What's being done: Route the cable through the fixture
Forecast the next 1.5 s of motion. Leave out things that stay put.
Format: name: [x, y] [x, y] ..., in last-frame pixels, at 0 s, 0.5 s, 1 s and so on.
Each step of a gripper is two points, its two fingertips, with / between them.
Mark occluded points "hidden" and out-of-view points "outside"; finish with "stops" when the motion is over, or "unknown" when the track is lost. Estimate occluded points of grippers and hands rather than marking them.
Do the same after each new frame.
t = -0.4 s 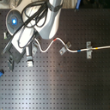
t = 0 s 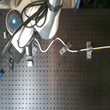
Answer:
robot's right gripper: [34, 38]/[35, 38] [34, 40]/[34, 39] [35, 43]/[35, 42] [33, 42]/[34, 41]

